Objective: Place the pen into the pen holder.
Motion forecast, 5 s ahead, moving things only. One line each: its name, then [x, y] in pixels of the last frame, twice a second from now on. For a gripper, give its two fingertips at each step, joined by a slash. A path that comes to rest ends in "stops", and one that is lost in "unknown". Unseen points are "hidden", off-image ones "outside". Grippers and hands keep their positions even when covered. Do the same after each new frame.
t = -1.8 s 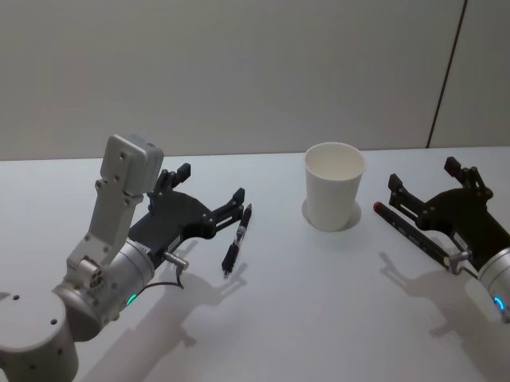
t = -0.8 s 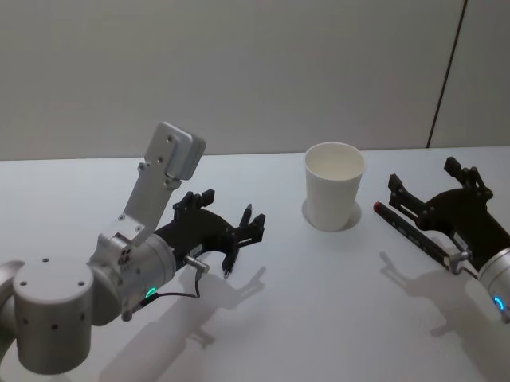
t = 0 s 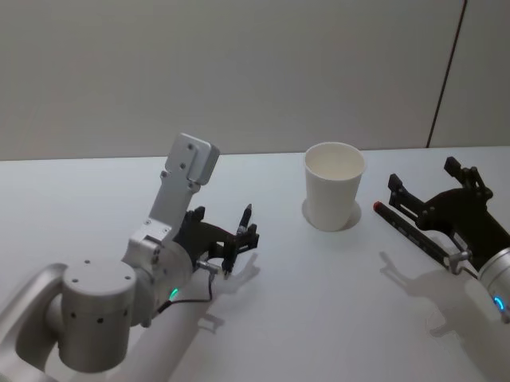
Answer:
black and silver pen: [238, 240] [238, 240] [238, 240] [238, 240] [238, 240] [238, 240] [241, 240] [240, 237] [231, 212] [230, 193] [237, 185]
robot's left gripper: [202, 212]/[250, 231] [205, 230]/[252, 248] [205, 238]/[251, 256] [208, 241]/[254, 258] [210, 242]/[256, 258] [220, 245]/[247, 254] [229, 249]/[237, 252] [229, 249]/[237, 251] [221, 225]/[229, 228] [208, 199]/[216, 202] [223, 197]/[230, 201]

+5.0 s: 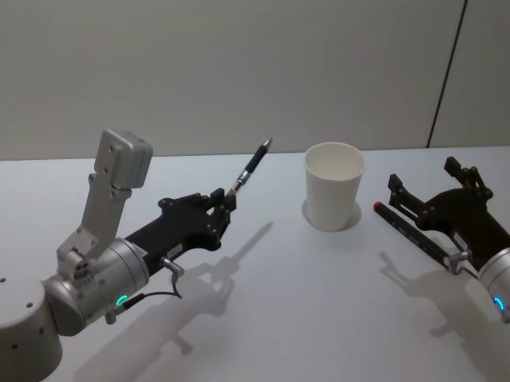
black and silver pen: [237, 185] [277, 186] [316, 188] [331, 188] [335, 189] stops
robot's left gripper: [223, 197]/[230, 201] [265, 201]/[272, 207] [300, 201]/[306, 208] [311, 201]/[317, 208] [314, 201]/[320, 208] stops
robot's right gripper: [392, 177]/[446, 159] [392, 177]/[446, 159] [392, 177]/[446, 159] [392, 175]/[446, 159] [399, 171]/[449, 161] [402, 176]/[442, 176] [383, 178]/[409, 191] [362, 175]/[386, 193] [348, 163]/[376, 183] [333, 156]/[363, 175] [331, 156]/[354, 168]

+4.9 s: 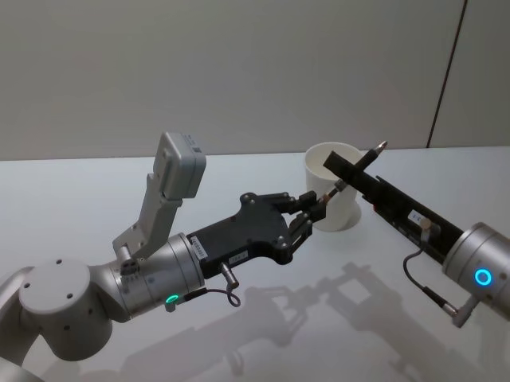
black and silver pen: [336, 189] [337, 187] [339, 186] [340, 185] [345, 183] [361, 170] [393, 138] [382, 105] [353, 105] [335, 117] [333, 129]
robot's left gripper: [315, 201]/[321, 208] [315, 201]/[321, 208] [315, 201]/[321, 208] [311, 192]/[332, 215] [303, 184]/[340, 225] stops
robot's right gripper: [330, 155]/[356, 170] [337, 159]/[347, 165] [341, 161]/[345, 164] [341, 161]/[346, 164] [341, 161]/[346, 164] [361, 150]/[367, 152] [392, 115]/[399, 116] [379, 82]/[387, 81] [349, 83]/[357, 81] [329, 96]/[336, 94] [326, 110]/[333, 108]

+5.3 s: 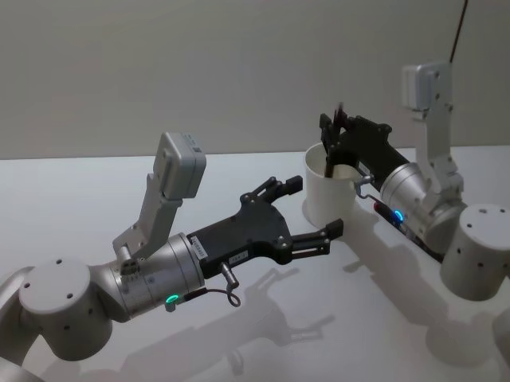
black and silver pen: [332, 146] [331, 166] [331, 167] [342, 172] [339, 169] [341, 175] stops
robot's left gripper: [302, 184]/[340, 226] [302, 184]/[340, 226] [302, 184]/[340, 226] [302, 184]/[340, 226] [292, 177]/[332, 217] [267, 162]/[311, 196] [239, 147]/[287, 177] [214, 136]/[265, 162] stops
robot's right gripper: [324, 116]/[334, 112] [311, 123]/[343, 111] [305, 124]/[353, 108] [322, 109]/[372, 97] [336, 121]/[386, 108] [366, 150]/[418, 135] [390, 174]/[444, 157] [392, 176]/[446, 159] [397, 177]/[451, 159] [422, 177]/[479, 161] [447, 177]/[506, 162]

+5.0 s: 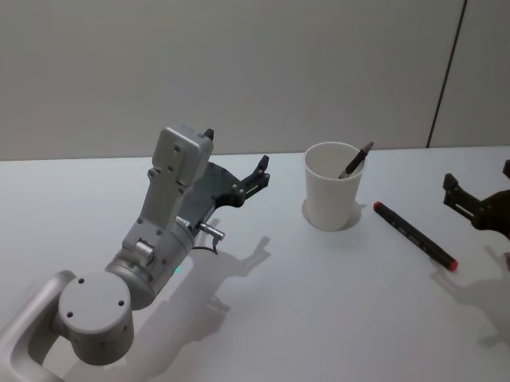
robot's right gripper: [447, 177]/[506, 162] [447, 186]/[505, 173] [428, 203]/[482, 190] [413, 216]/[463, 202] [403, 214]/[451, 198] [391, 215]/[437, 198] [385, 225]/[430, 208] [381, 230]/[426, 214] [379, 232]/[423, 216] [383, 230]/[414, 219] [385, 230]/[412, 220]

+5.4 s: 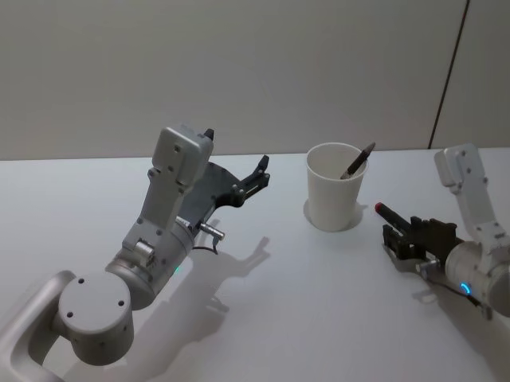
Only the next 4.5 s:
black marker with red ends: [415, 236] [415, 237] [414, 237] [412, 237] [413, 219] [414, 185] [415, 148] [409, 114] [379, 93] [352, 94]
robot's right gripper: [387, 229]/[411, 221] [391, 228]/[410, 222] [394, 227]/[409, 223] [396, 226]/[407, 222] [400, 206]/[409, 204] [406, 177]/[415, 175] [408, 140]/[418, 137] [398, 100]/[409, 96] [365, 80]/[375, 76] [338, 81]/[348, 76]

